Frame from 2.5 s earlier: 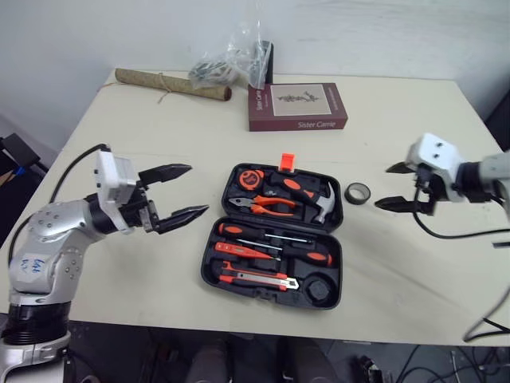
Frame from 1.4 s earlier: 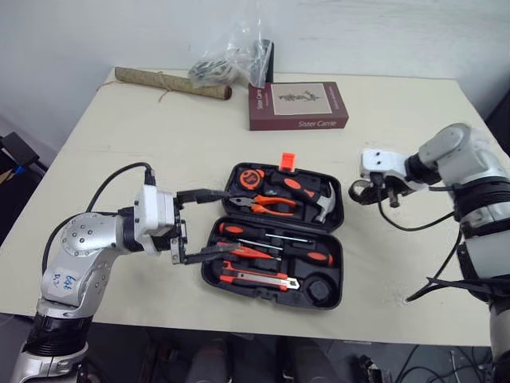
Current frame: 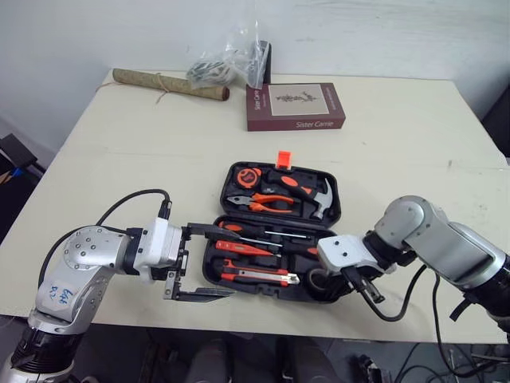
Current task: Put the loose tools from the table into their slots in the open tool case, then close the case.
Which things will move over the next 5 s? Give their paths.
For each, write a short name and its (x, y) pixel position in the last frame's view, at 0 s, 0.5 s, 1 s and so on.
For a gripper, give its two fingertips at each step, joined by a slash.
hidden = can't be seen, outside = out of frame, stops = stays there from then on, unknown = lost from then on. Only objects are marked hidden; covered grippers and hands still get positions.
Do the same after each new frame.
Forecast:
left gripper: (241, 236)/(235, 293) (239, 236)/(235, 291) (236, 235)/(235, 288) (191, 206)/(203, 236) (214, 211)/(215, 214) (215, 217)/(218, 223) (174, 203)/(187, 216) (206, 200)/(211, 208) (226, 198)/(226, 203) (214, 201)/(217, 208) (187, 207)/(196, 222)
right gripper: (328, 285)/(323, 295) (321, 288)/(319, 296) (315, 291)/(315, 297) (328, 238)/(328, 242) (335, 231)/(335, 235) (326, 226)/(325, 232) (343, 217)/(335, 231) (331, 209)/(328, 217) (325, 205)/(325, 209) (331, 206)/(328, 215) (345, 209)/(334, 229)

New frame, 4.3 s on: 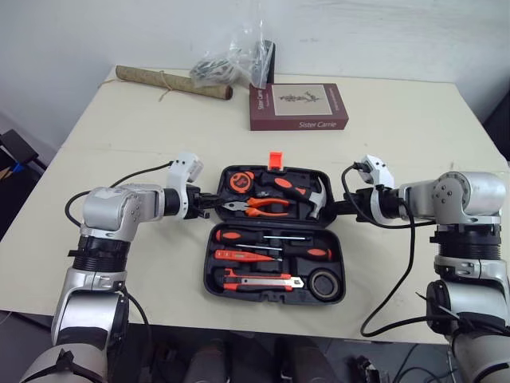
black tool case with orange latch: (274, 235) (271, 236) (269, 237) (277, 240) (276, 237) (269, 234) (274, 234) (274, 234) (269, 234) (264, 233) (260, 233)
left gripper: (226, 198)/(226, 203) (198, 205)/(205, 216) (170, 211)/(184, 230) (178, 179)/(182, 186) (224, 189)/(226, 192) (227, 220)/(228, 223) (266, 206)/(266, 209) (294, 214)/(294, 217) (292, 219)/(292, 222) (284, 219)/(284, 223) (282, 222)/(282, 225)
right gripper: (326, 205)/(326, 210) (340, 208)/(332, 224) (353, 211)/(338, 238) (351, 257)/(345, 269) (315, 275)/(314, 280) (307, 241)/(307, 244) (325, 233)/(325, 237) (326, 252)/(325, 255) (312, 252)/(311, 256) (303, 247)/(302, 251) (301, 247)/(300, 251)

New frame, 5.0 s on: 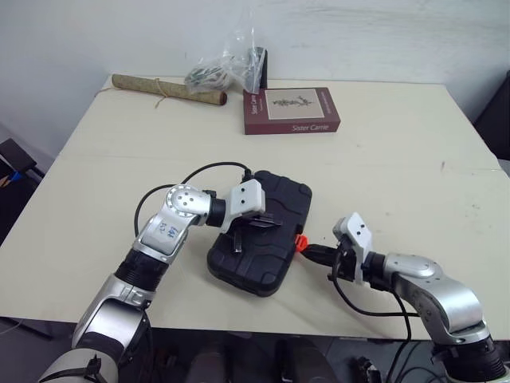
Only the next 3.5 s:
black tool case with orange latch: (260, 233) (256, 232) (255, 234) (253, 235) stops
left gripper: (282, 222)/(282, 225) (284, 223)/(284, 226) (282, 223)/(282, 226) (279, 223)/(279, 227) (278, 223)/(278, 227) (270, 221)/(271, 226) (227, 206)/(234, 224) (202, 198)/(212, 223)
right gripper: (301, 247)/(300, 251) (285, 226)/(285, 230) (304, 236)/(303, 239) (290, 237)/(289, 241) (301, 247)/(300, 250) (299, 237)/(297, 244) (335, 211)/(326, 233) (356, 196)/(344, 227)

